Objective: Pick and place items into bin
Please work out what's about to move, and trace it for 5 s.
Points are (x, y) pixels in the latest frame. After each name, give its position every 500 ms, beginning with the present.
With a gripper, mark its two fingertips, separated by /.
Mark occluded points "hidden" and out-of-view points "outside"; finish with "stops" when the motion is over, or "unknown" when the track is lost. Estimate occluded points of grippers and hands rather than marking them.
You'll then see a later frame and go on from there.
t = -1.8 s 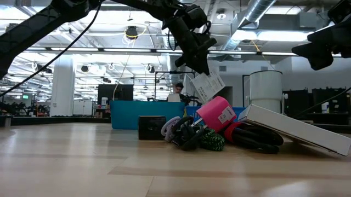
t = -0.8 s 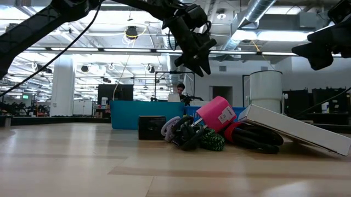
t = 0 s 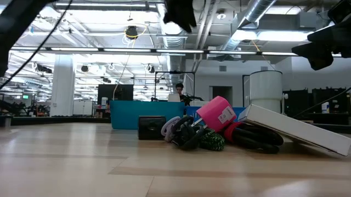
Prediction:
robot's left gripper: (190, 30)/(193, 25) outside outside outside outside outside outside (142, 0)/outside (142, 2)/outside (141, 4)/outside (141, 8)/outside
robot's right gripper: (307, 40)/(292, 51) (307, 40)/(292, 51) (307, 40)/(292, 51) (307, 40)/(292, 51) (306, 41)/(291, 50) outside/(289, 16) outside (296, 6)/(283, 17) (318, 47)/(306, 58) (308, 55)/(299, 59) (317, 36)/(307, 35)

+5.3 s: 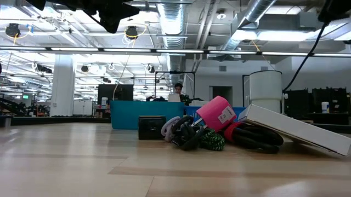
robot's left gripper: (140, 11)/outside (133, 29)/(127, 19) (143, 22)/(130, 10) (137, 36)/(124, 26) (132, 41)/(118, 31) (133, 41)/(119, 30) (133, 41)/(119, 30) (132, 42)/(118, 31) stops
robot's right gripper: (334, 13)/(323, 21) outside/(339, 58) (344, 35)/(341, 44) (346, 45)/(341, 51) outside (349, 122)/(331, 106) (350, 147)/(332, 132) (338, 100)/(335, 98) outside outside outside

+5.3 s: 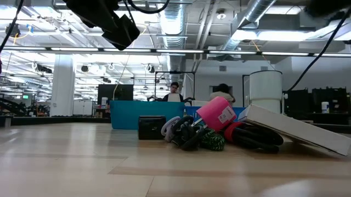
robot's left gripper: (130, 44)/(117, 32) (130, 44)/(117, 32) (134, 39)/(123, 26) (140, 5)/outside (145, 2)/outside (148, 3)/outside (150, 3)/outside (145, 10)/outside stops
robot's right gripper: (315, 6)/(309, 10) outside outside outside (276, 3)/(276, 3) (279, 20)/(279, 20) (281, 33)/(275, 43) (295, 62)/(278, 81) (342, 24)/(303, 74) outside outside/(309, 58)

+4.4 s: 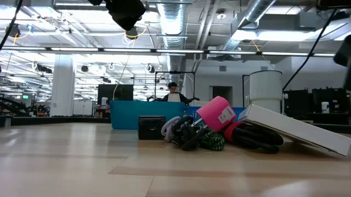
robot's right gripper: outside outside/(332, 50) outside outside/(337, 19) outside/(333, 86) outside/(346, 104) outside outside outside outside outside

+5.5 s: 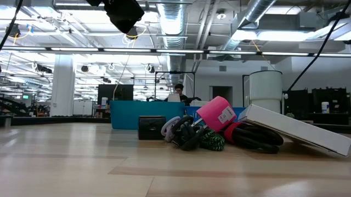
robot's right gripper: outside outside outside/(348, 134) outside/(329, 126) outside/(340, 133) outside outside outside outside outside/(336, 93) (336, 99)/(304, 94)

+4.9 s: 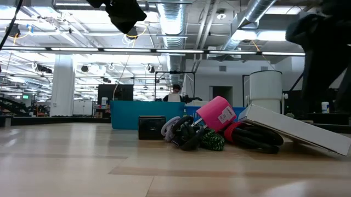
robot's left gripper: (146, 17)/(136, 2) (145, 18)/(136, 1) outside outside outside (166, 25)/(169, 9) (173, 30)/(176, 7) (178, 38)/(182, 14) (204, 63)/(214, 39) (216, 74)/(228, 48) (220, 85)/(233, 61)
robot's right gripper: (340, 106)/(307, 100) (300, 56)/(279, 53) (268, 49)/(251, 56) (266, 51)/(257, 56) (266, 24)/(268, 26) (272, 9)/(272, 13) (274, 22)/(271, 26) (285, 43)/(282, 46) (290, 39)/(286, 43) (294, 41)/(289, 45) (294, 41)/(290, 45)

